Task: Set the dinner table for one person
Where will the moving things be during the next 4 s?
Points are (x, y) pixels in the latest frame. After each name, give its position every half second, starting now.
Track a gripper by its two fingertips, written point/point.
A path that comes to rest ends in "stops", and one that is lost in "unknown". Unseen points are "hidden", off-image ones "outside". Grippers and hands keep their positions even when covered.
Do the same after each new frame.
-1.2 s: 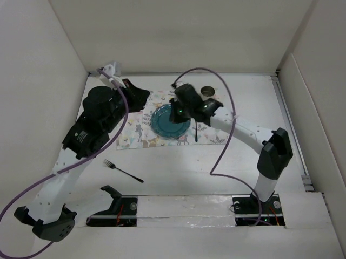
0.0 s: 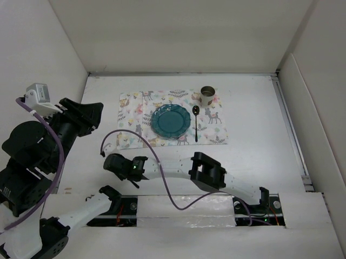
black fork: (124, 174) (134, 149) (144, 116) (144, 120) (145, 122) stops
robot's left gripper: (96, 104)/(104, 102) (112, 105)/(120, 103) (132, 112)/(140, 110) (134, 112)/(141, 111) (134, 113)/(142, 112) (134, 113)/(142, 112) (135, 96)/(149, 94) (134, 106)/(149, 102) unknown
robot's right gripper: (121, 170)/(121, 170) (127, 140)/(127, 140) (143, 109)/(143, 109) (145, 116)/(145, 116) (147, 119)/(147, 119) (142, 120)/(147, 120) (173, 79)/(182, 81) (245, 104)/(260, 115) unknown

